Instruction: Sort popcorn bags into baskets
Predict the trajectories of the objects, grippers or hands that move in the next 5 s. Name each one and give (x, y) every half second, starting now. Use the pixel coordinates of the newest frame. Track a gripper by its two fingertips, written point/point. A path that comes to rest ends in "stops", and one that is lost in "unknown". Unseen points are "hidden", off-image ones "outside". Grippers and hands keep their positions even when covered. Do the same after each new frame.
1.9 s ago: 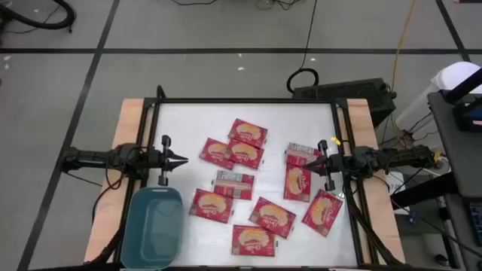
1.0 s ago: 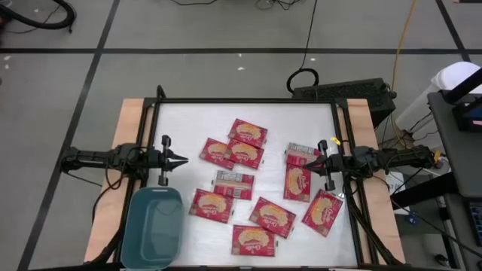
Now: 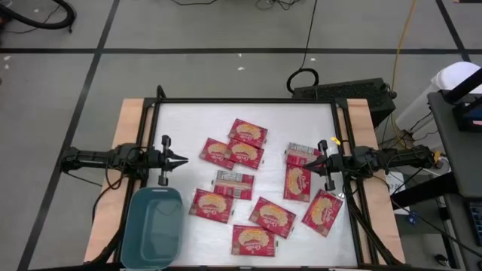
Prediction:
robot's left gripper: (189, 160)/(189, 162) (189, 160)/(189, 162) (189, 160)/(189, 162) (189, 160)/(189, 162) (189, 160)/(189, 162) (186, 154)/(186, 154) (191, 144)/(191, 144) (198, 138)/(198, 139) (203, 139)/(204, 145) (199, 145)/(201, 158) (196, 147)/(200, 159)

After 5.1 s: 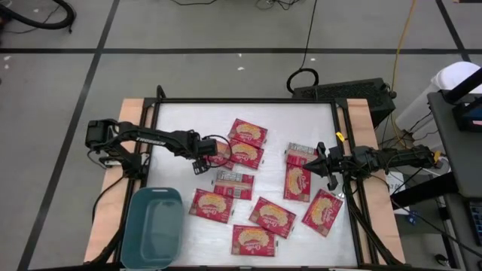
red popcorn bag: (218, 154) (218, 154) (221, 151) (220, 155) (224, 166) (227, 177) (228, 176) (230, 175) (234, 172) (239, 176) (235, 178)
red popcorn bag: (244, 154) (244, 154) (246, 154) (250, 158) (254, 162) stops
robot's left gripper: (197, 147)/(201, 159) (201, 151)/(204, 158) (206, 152)/(206, 152) (202, 144)/(202, 144) (211, 152)/(211, 152) (217, 158)/(217, 158) (218, 158)/(218, 158) (221, 155)/(221, 159) (210, 152)/(213, 160) (228, 166)/(230, 181) (235, 176)/(236, 183)
robot's right gripper: (302, 169)/(302, 169) (303, 172)/(303, 172) (297, 171)/(297, 171) (272, 166)/(273, 162) (247, 171)/(249, 161) (241, 181)/(241, 171) (236, 181)/(236, 175) (236, 178)/(236, 177) (243, 173)/(243, 173) (248, 181)/(248, 180) (248, 181)/(248, 180)

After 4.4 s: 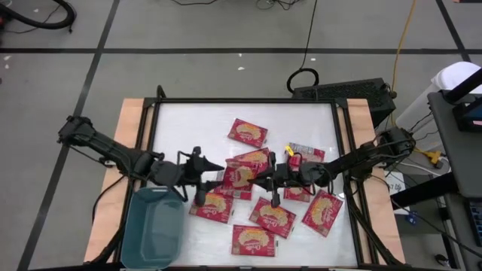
red popcorn bag: (240, 175) (236, 178) (231, 180) (212, 192) (184, 211) (160, 226) (162, 224) stops
robot's left gripper: (226, 167)/(228, 181) (235, 171)/(236, 183) (232, 178)/(232, 180) (204, 191)/(204, 192) (176, 212)/(177, 212) (157, 224)/(158, 224) (160, 222)/(161, 222) (160, 219)/(162, 219) (153, 209)/(158, 212) (161, 189)/(165, 193) (186, 160)/(190, 164)
robot's right gripper: (248, 179)/(248, 179) (248, 181)/(248, 180) (248, 180)/(249, 172) (251, 182)/(254, 168) (251, 182)/(253, 169) (252, 183)/(254, 170) (252, 183)/(254, 170) (252, 183)/(254, 170) (252, 185)/(254, 171) (253, 185)/(255, 172) (254, 188)/(258, 175)

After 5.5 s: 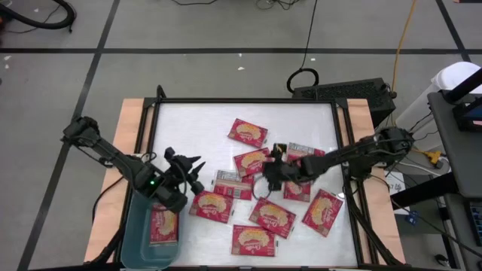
red popcorn bag: (254, 162) (251, 162) (249, 162) (243, 173) (239, 181) (241, 181) (238, 199) (242, 205) (244, 202) (242, 184) (259, 168)
robot's left gripper: (202, 156)/(206, 161) (205, 154)/(210, 159) (221, 155)/(225, 160) (235, 167)/(239, 176) (241, 174)/(241, 185) (241, 180)/(240, 181) (238, 203)/(237, 203) (240, 209)/(239, 210) (241, 203)/(241, 203) (235, 181)/(235, 189) (233, 169)/(239, 183)
robot's right gripper: (263, 168)/(265, 156) (268, 172)/(270, 160) (267, 168)/(267, 167) (256, 177)/(256, 177) (254, 182)/(254, 182) (254, 188)/(254, 186) (252, 194)/(253, 183) (250, 206)/(245, 195) (247, 201)/(246, 198) (249, 186)/(249, 185) (269, 168)/(269, 168)

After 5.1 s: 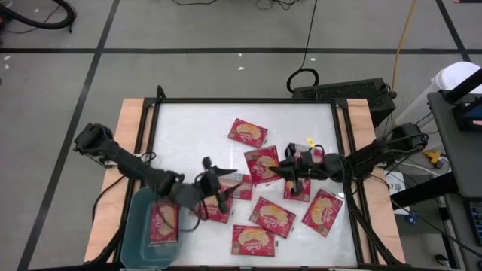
red popcorn bag: (263, 165) (264, 170) (263, 168) (261, 167) (249, 174) (221, 191) (192, 207) (164, 217) (154, 218) stops
robot's left gripper: (239, 171)/(243, 184) (249, 172)/(251, 186) (253, 163)/(254, 178) (255, 166)/(255, 167) (245, 168)/(245, 169) (216, 184)/(216, 186) (188, 205)/(188, 206) (161, 212)/(162, 212) (152, 214)/(153, 215) (155, 215)/(157, 215) (152, 212)/(158, 214)
robot's right gripper: (269, 168)/(269, 167) (269, 173)/(269, 172) (269, 170)/(269, 170) (267, 167)/(267, 167) (262, 175)/(262, 164) (258, 182)/(258, 169) stops

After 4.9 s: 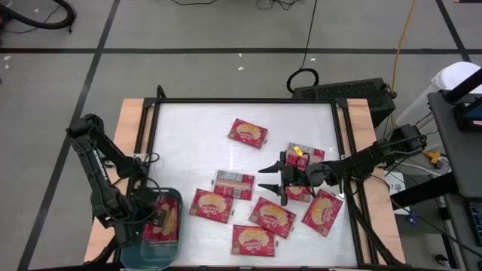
red popcorn bag: (248, 133) (248, 133) (248, 133) (248, 133) (248, 133) (247, 135) (248, 146) (249, 157) (249, 167) (249, 176) (249, 185)
robot's left gripper: (152, 212)/(158, 214) (146, 216)/(151, 219) (164, 200)/(167, 205) (183, 172)/(187, 178) (201, 155)/(205, 161) (212, 149)/(216, 154) (231, 153)/(234, 159) (244, 163)/(245, 173) (249, 166)/(249, 171) (248, 175)/(247, 177) (245, 191)/(244, 191)
robot's right gripper: (258, 184)/(258, 172) (258, 184)/(258, 172) (258, 174)/(260, 163) (263, 154)/(267, 144) (259, 147)/(261, 137) (258, 149)/(259, 143) (256, 158)/(256, 158) (256, 176)/(256, 176) (253, 184)/(253, 184) (259, 188)/(259, 183) (262, 186)/(262, 179)

